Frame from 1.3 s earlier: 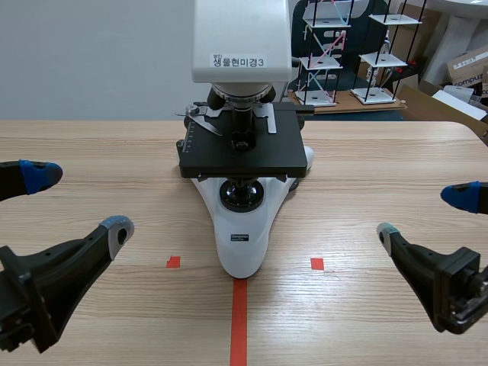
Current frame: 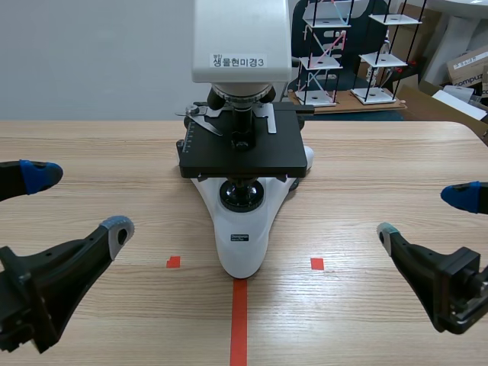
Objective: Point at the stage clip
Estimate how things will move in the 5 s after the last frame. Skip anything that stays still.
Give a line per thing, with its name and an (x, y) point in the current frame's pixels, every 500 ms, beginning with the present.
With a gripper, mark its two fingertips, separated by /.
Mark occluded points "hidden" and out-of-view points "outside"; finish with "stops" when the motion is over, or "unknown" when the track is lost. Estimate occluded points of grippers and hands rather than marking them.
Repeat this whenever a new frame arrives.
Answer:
robot's left gripper: (53, 173)/(115, 211) (54, 174)/(115, 212) (46, 166)/(109, 201) (63, 128)/(63, 128) (83, 116)/(83, 116) (145, 102)/(145, 102) (148, 106)/(148, 106) (164, 107)/(164, 107) stops

